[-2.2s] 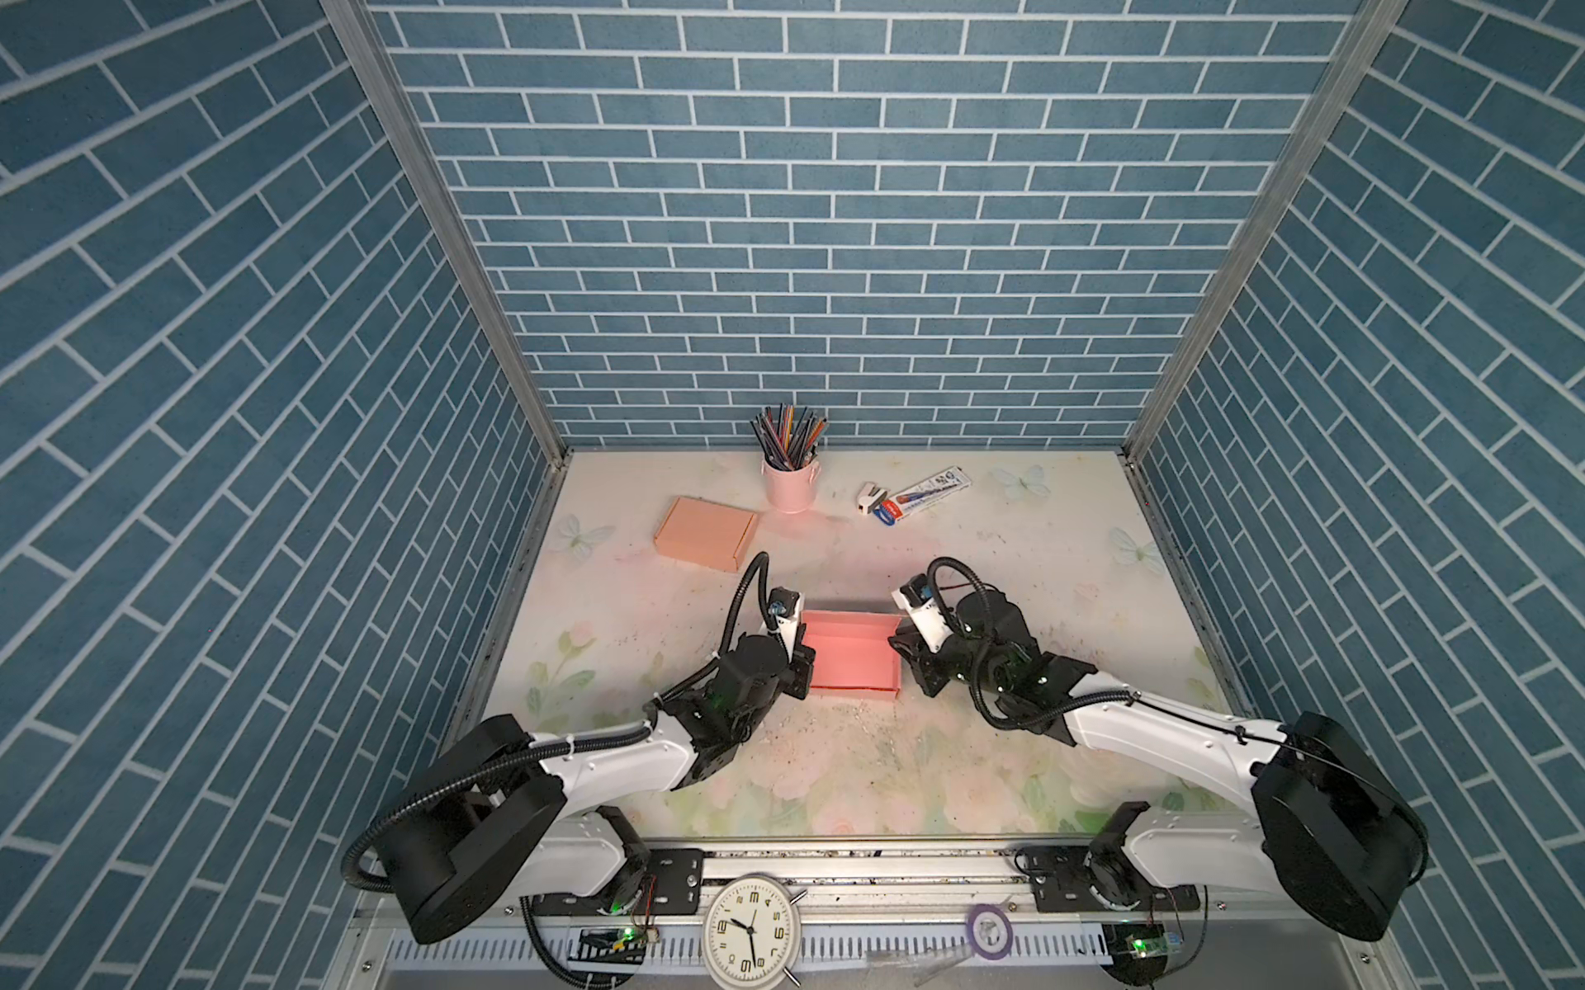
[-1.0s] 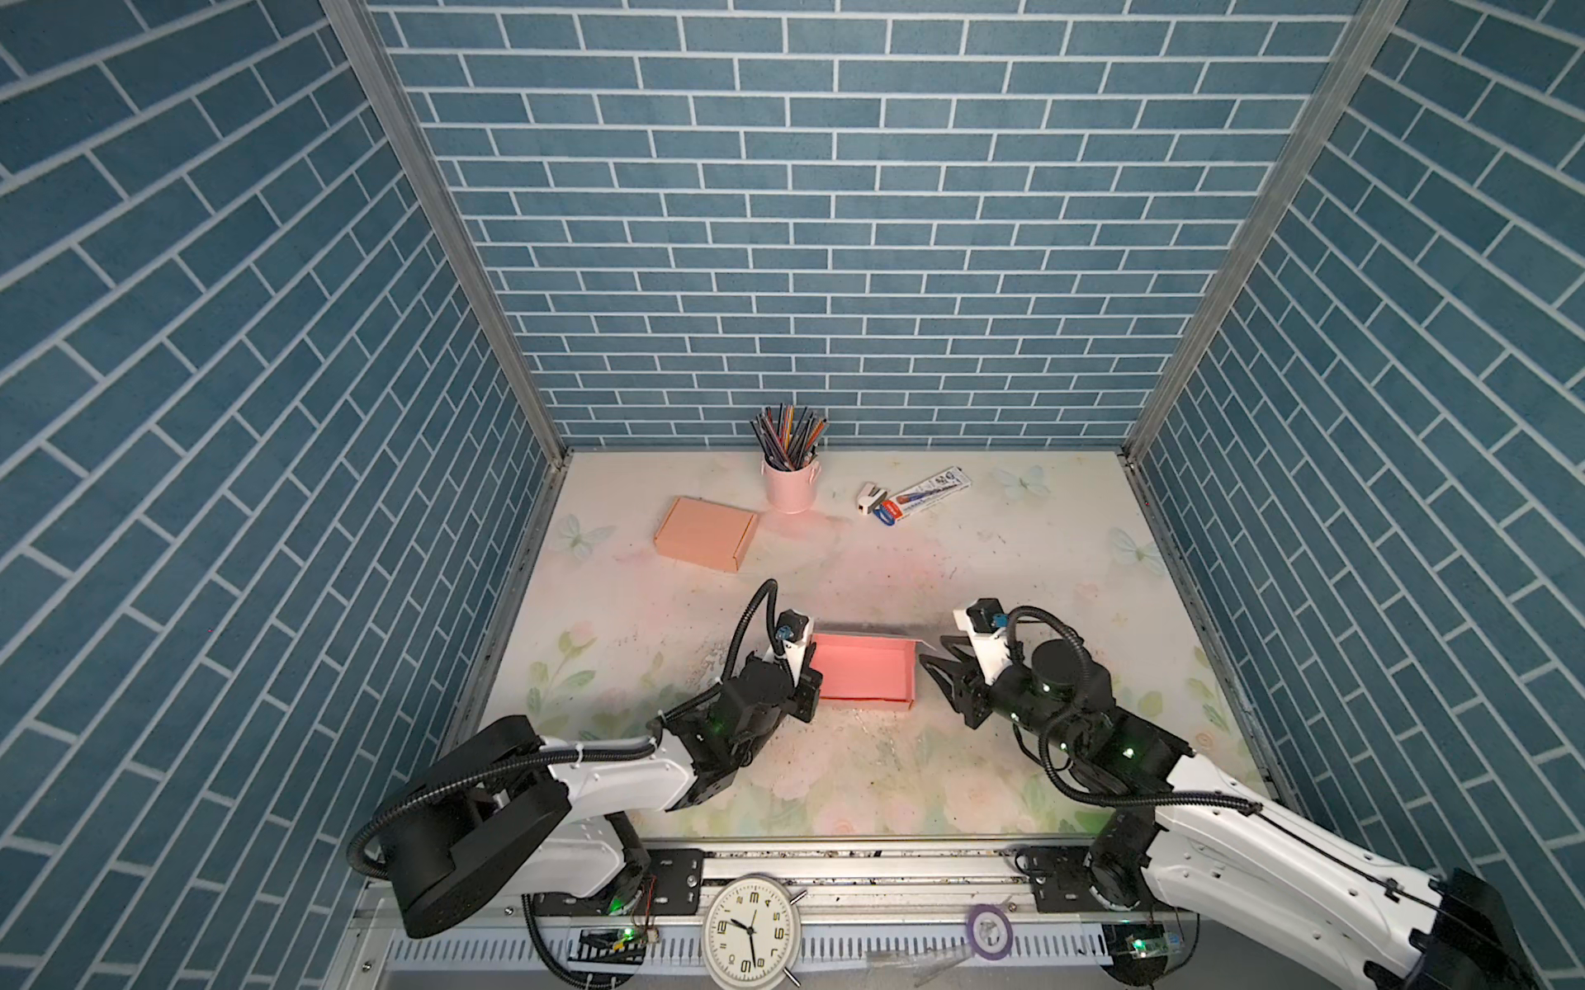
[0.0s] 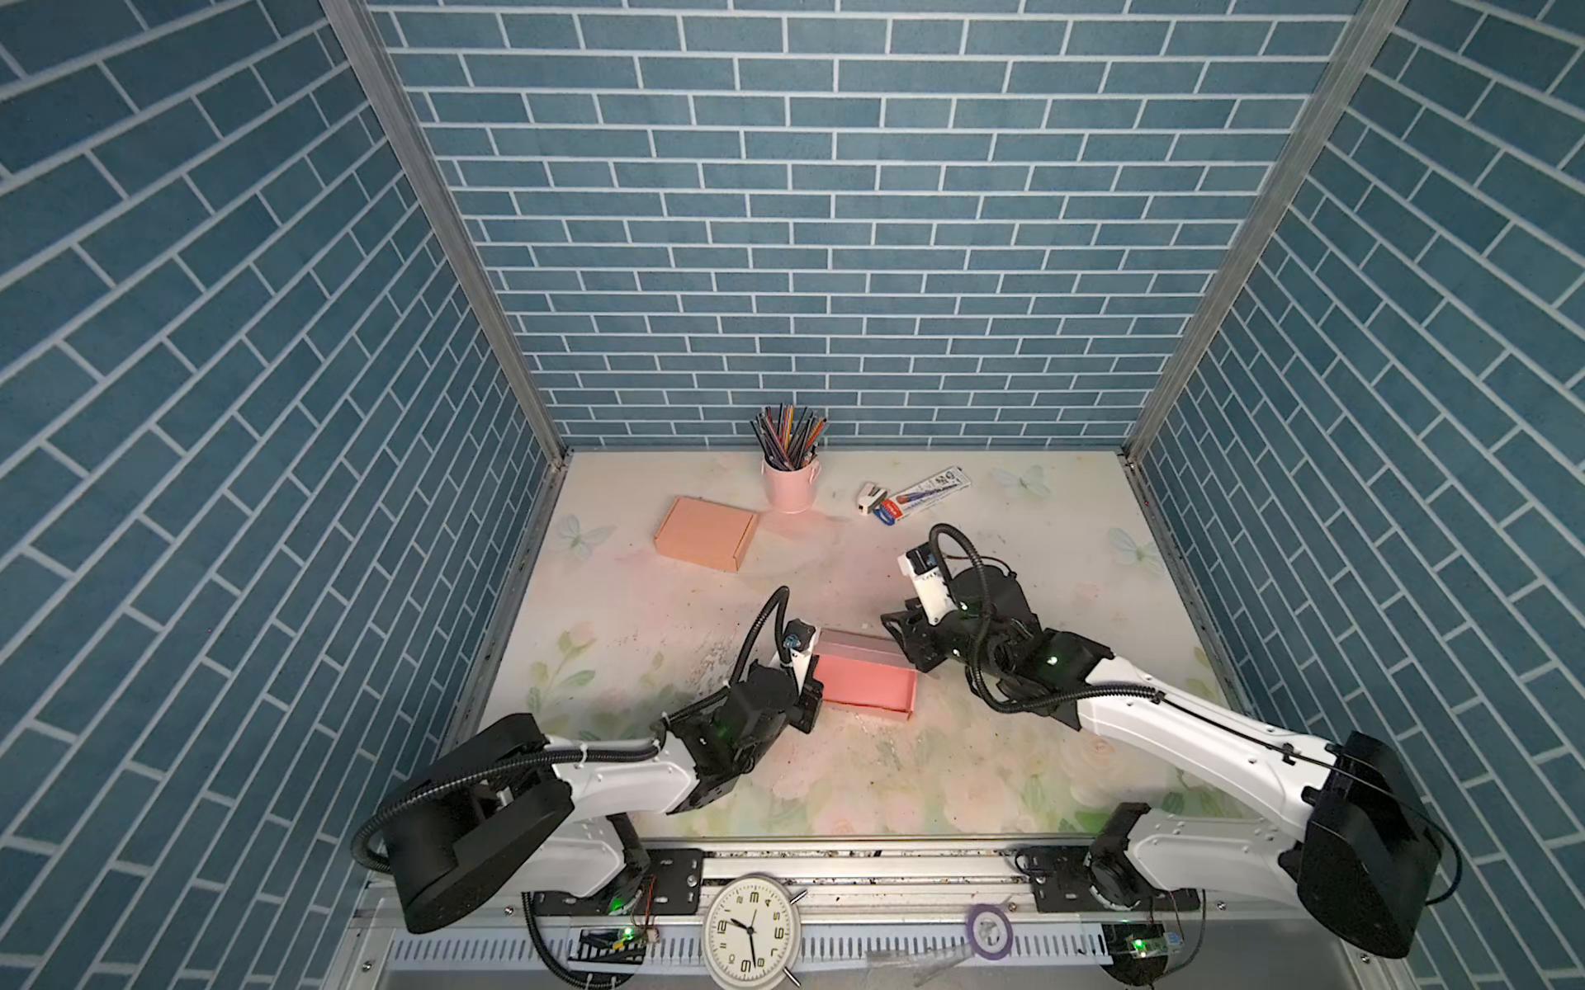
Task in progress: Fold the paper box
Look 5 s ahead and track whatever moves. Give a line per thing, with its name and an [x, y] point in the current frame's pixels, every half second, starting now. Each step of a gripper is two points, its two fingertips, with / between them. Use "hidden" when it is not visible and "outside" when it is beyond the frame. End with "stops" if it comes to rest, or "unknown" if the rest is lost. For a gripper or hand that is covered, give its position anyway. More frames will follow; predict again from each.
robot's left gripper: [814, 657]/[817, 659] [803, 660]/[824, 671] [792, 681]/[839, 706] [793, 683]/[840, 711] [777, 663]/[825, 683] [792, 643]/[837, 656] [798, 647]/[836, 658] [799, 658]/[834, 668] [800, 668]/[832, 677] stops
robot's right gripper: [883, 619]/[906, 606] [878, 638]/[900, 625] [878, 642]/[898, 630] [880, 654]/[900, 642] [879, 659]/[899, 647] [880, 663]/[901, 650] [905, 654]/[931, 645] [905, 675]/[927, 668] stops

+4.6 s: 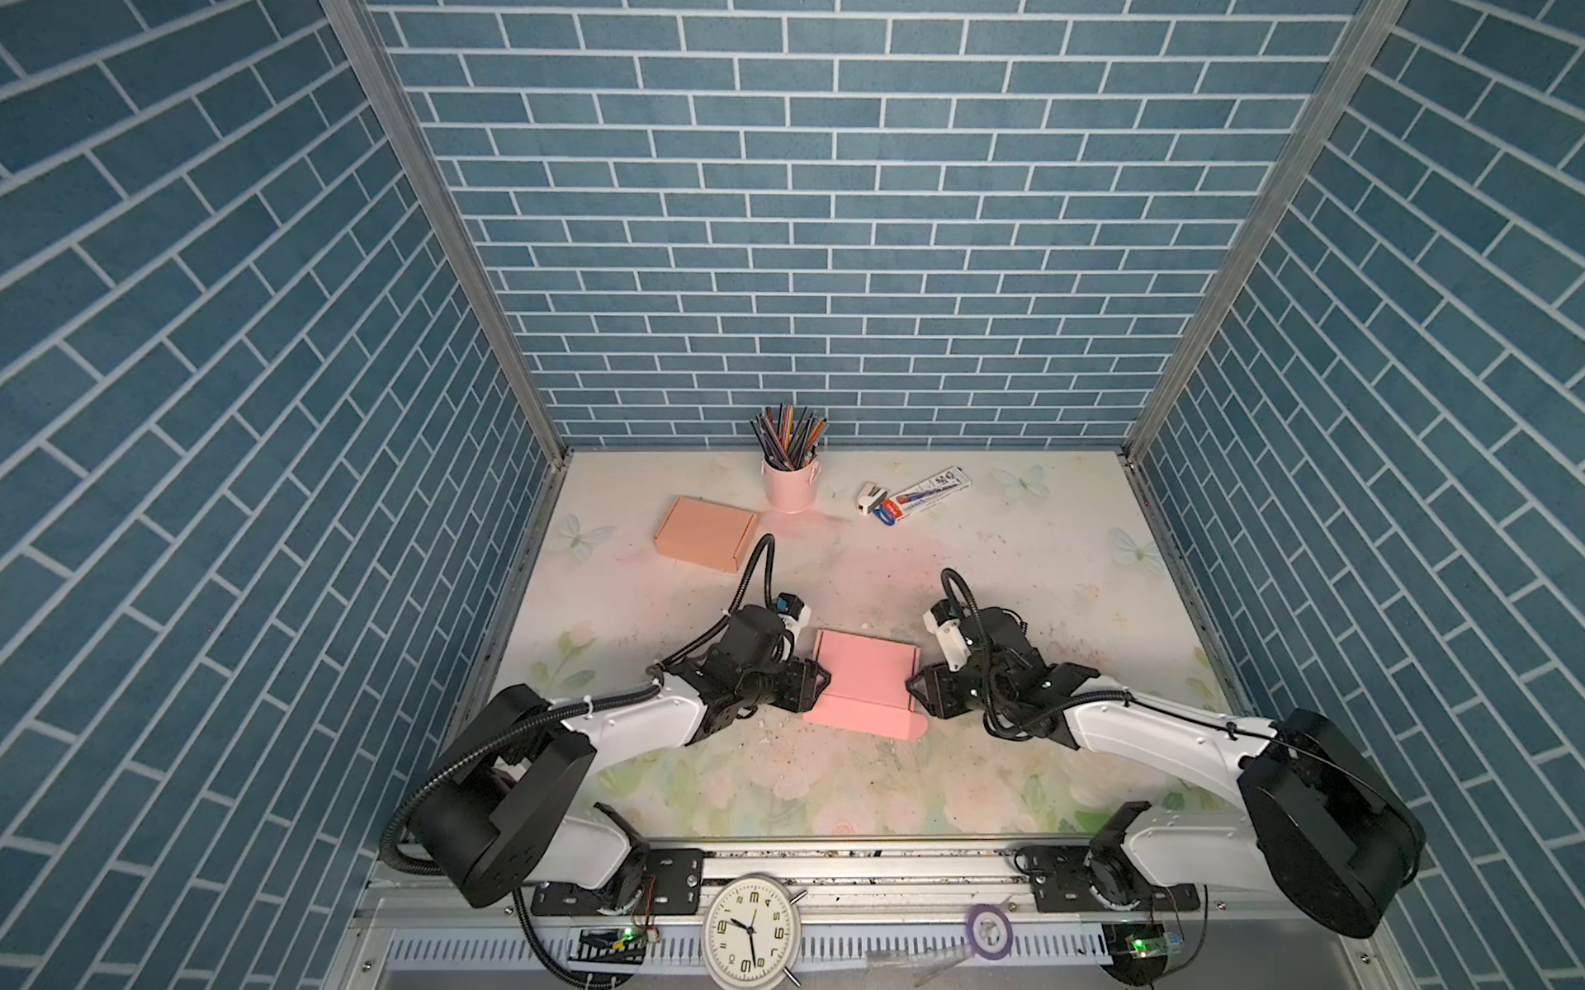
robot's left gripper: [801, 671]/[828, 679] [805, 672]/[825, 678] [804, 675]/[819, 679] [797, 674]/[818, 680] [785, 679]/[815, 687] [791, 699]/[823, 709] [797, 705]/[829, 714] [803, 709]/[834, 718] stops
robot's right gripper: [909, 685]/[929, 680] [902, 680]/[919, 675] [890, 668]/[906, 663] [892, 669]/[915, 662] [903, 672]/[932, 664] [905, 707]/[933, 698] [893, 714]/[922, 704] [883, 722]/[911, 712] stops

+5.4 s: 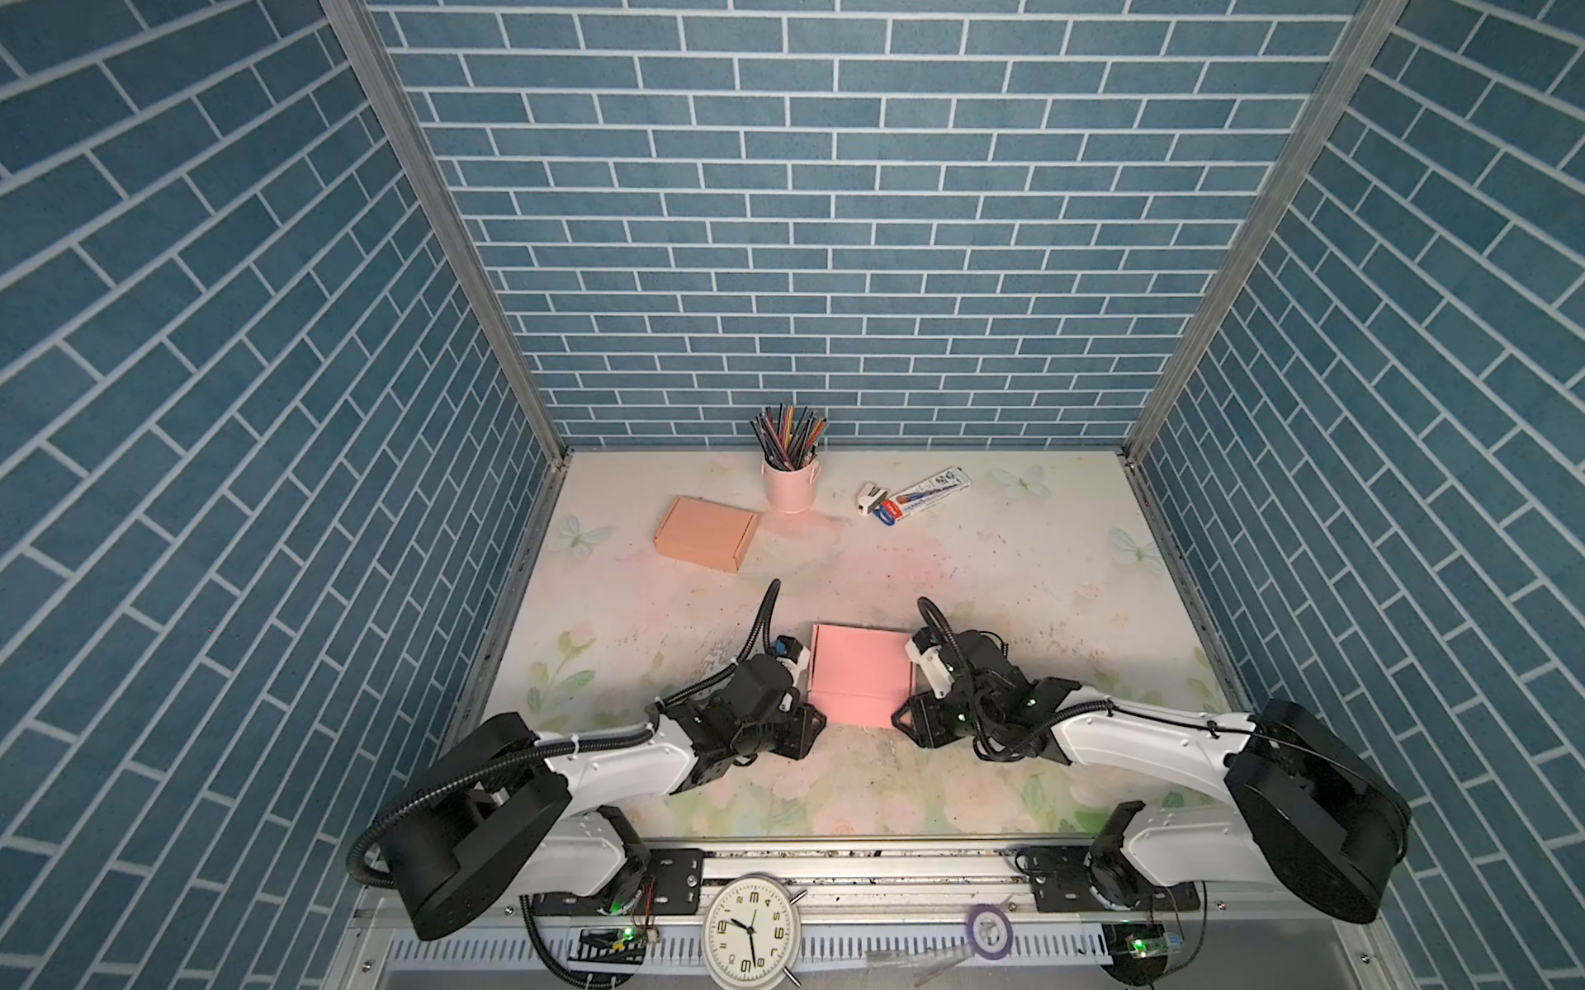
robot's left gripper: [805, 717]/[824, 722] [803, 702]/[824, 709] [790, 633]/[817, 639] [810, 611]/[834, 616] [817, 628]/[840, 634] [815, 635]/[838, 641] [811, 643]/[834, 650] [809, 651]/[831, 658] [809, 665]/[831, 671] [809, 676]/[830, 680] [803, 680]/[831, 685]
robot's right gripper: [895, 720]/[917, 713] [901, 716]/[923, 709] [901, 708]/[926, 699] [899, 691]/[919, 681] [890, 710]/[903, 702] [889, 711]/[902, 702] [893, 698]/[906, 691] [893, 700]/[906, 693] [886, 697]/[898, 690] [880, 693]/[892, 687] [888, 705]/[900, 698]

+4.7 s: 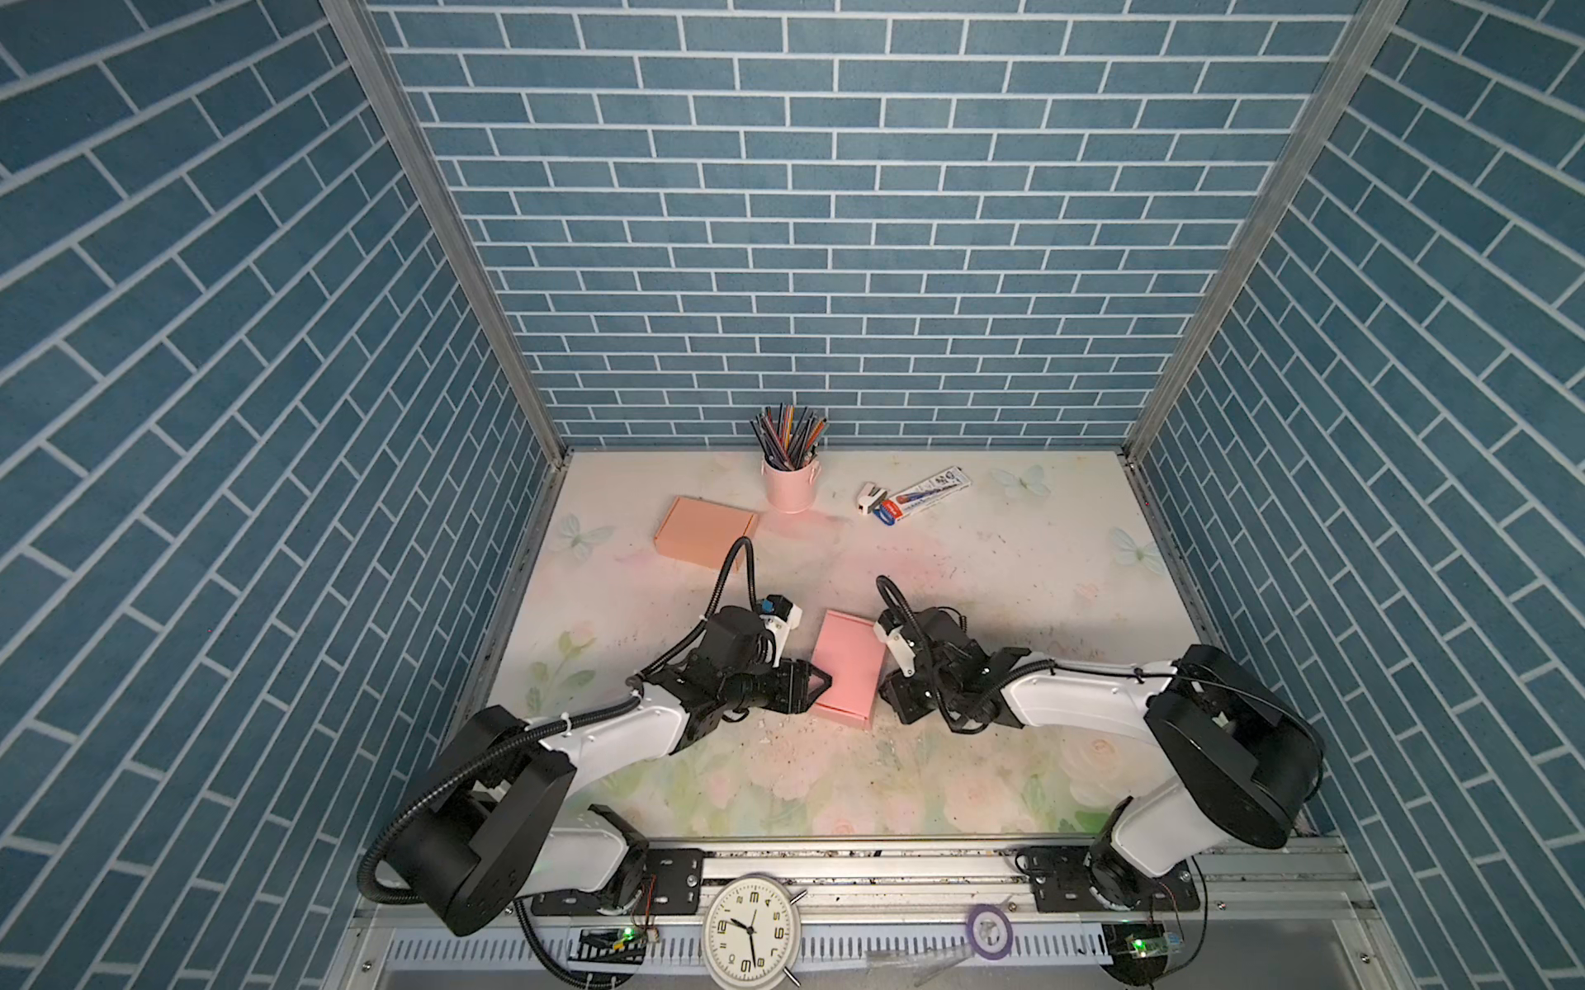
robot's left gripper: [807, 677]/[831, 682] [800, 684]/[829, 689] [800, 697]/[830, 703] [809, 700]/[837, 706] [810, 704]/[838, 710] [803, 702]/[832, 707] [788, 674]/[818, 675] [797, 645]/[826, 645] [803, 646]/[829, 645] [817, 644]/[840, 644] [825, 640]/[848, 640]
robot's right gripper: [881, 694]/[892, 688] [894, 712]/[906, 705] [886, 717]/[898, 711] [881, 717]/[892, 711] [878, 718]/[888, 712] [894, 712]/[904, 707] [917, 674]/[923, 673] [906, 646]/[907, 646] [894, 640]/[896, 640] stops

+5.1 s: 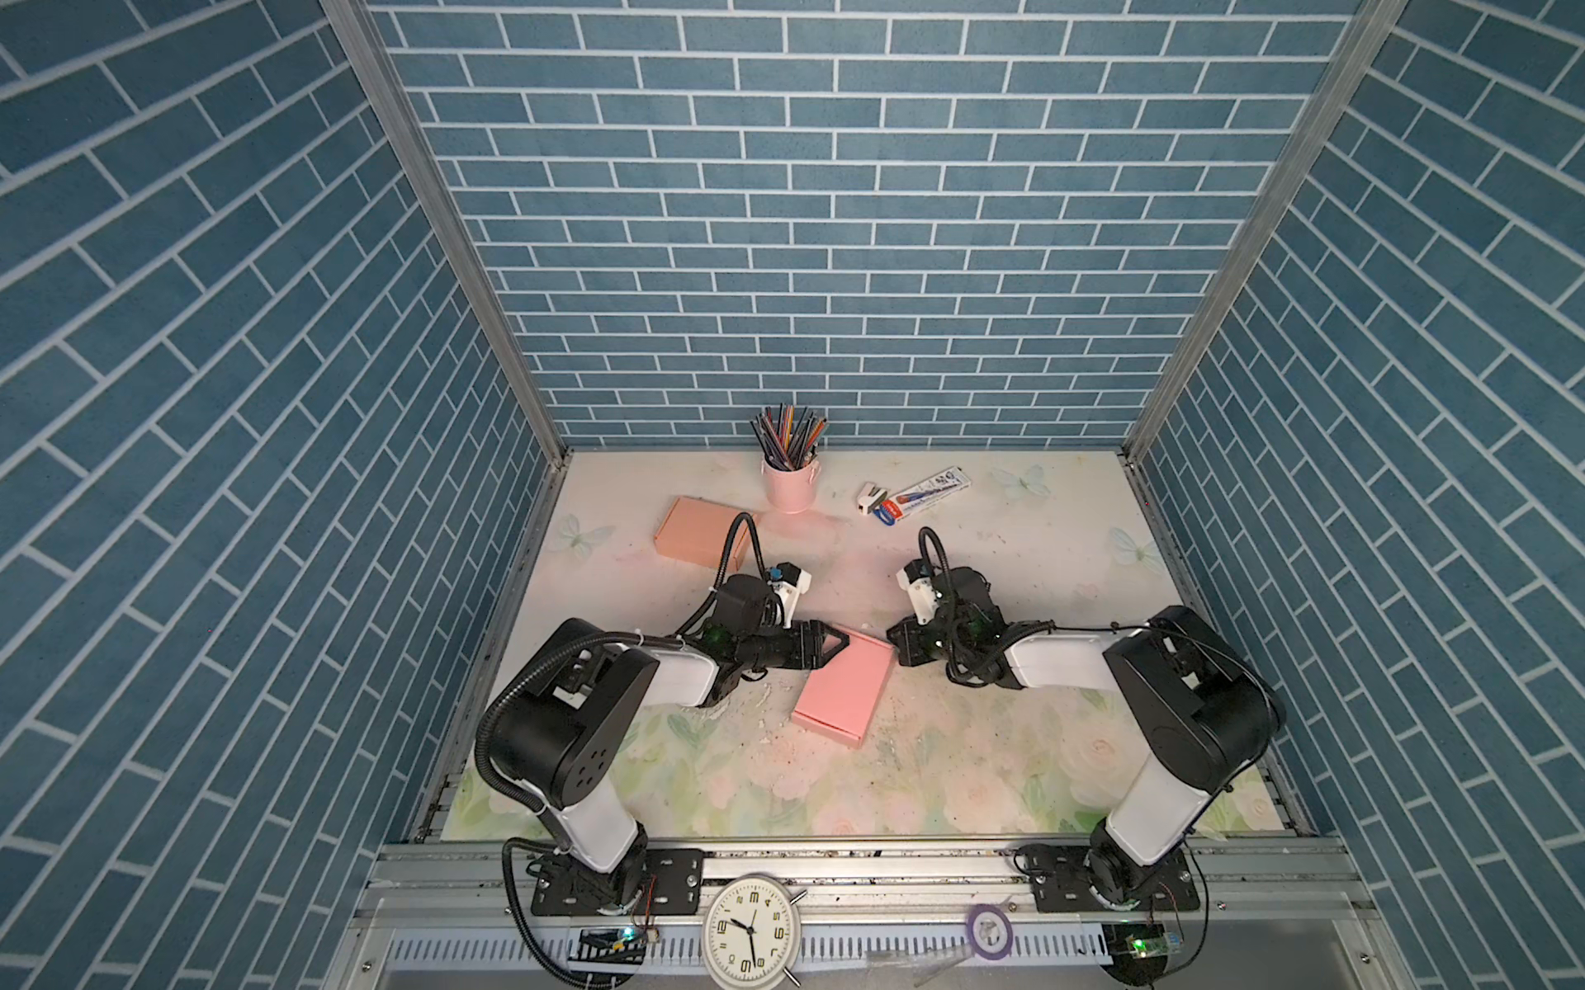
robot's left gripper: [825, 640]/[848, 641] [824, 641]/[847, 642] [830, 647]/[853, 648] [836, 647]/[859, 650] [828, 644]/[852, 645] [804, 648]/[836, 652] [805, 689]/[841, 702] [811, 742]/[848, 757] [825, 738]/[862, 750] [811, 722]/[845, 729] [800, 706]/[833, 710]
robot's right gripper: [890, 634]/[891, 633] [914, 656]/[915, 656] [902, 667]/[903, 667] [902, 665]/[903, 664] [902, 669]/[903, 668] [903, 655]/[923, 649] [880, 618]/[908, 609] [866, 630]/[891, 621] [863, 635]/[884, 627] [868, 644]/[885, 638] [872, 651]/[889, 645]

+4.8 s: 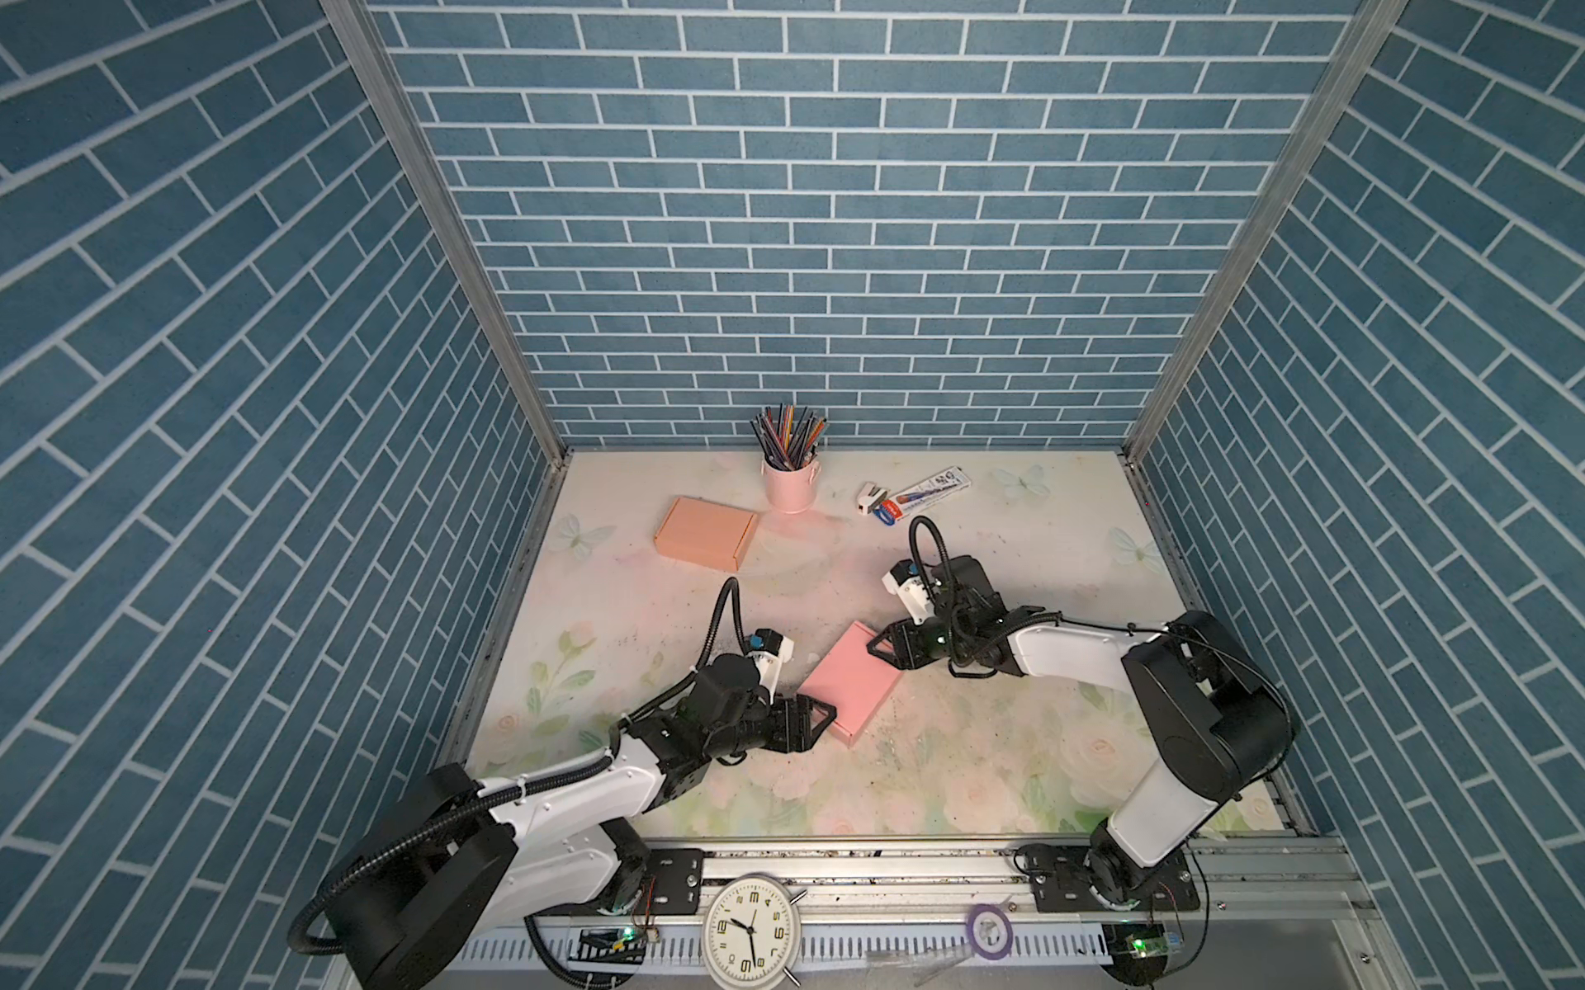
pink paper box: [849, 681] [847, 685] [845, 686] [846, 669] [843, 628] [846, 598] [849, 572] stops
robot's left gripper: [802, 708]/[835, 713] [800, 708]/[832, 712] [802, 717]/[832, 721] [800, 690]/[828, 692] [797, 643]/[824, 644] [802, 606]/[827, 607] [807, 578]/[832, 578] [805, 567]/[829, 567] [803, 563]/[836, 563] [784, 563]/[827, 564] [722, 577]/[773, 580]
robot's right gripper: [870, 648]/[888, 642] [875, 662]/[892, 656] [873, 670]/[891, 664] [874, 661]/[891, 656] [869, 623]/[886, 620] [872, 594]/[889, 592] [875, 569]/[891, 568] [872, 559]/[888, 559] [869, 560]/[890, 559] [878, 562]/[914, 559] [933, 580]/[980, 574]

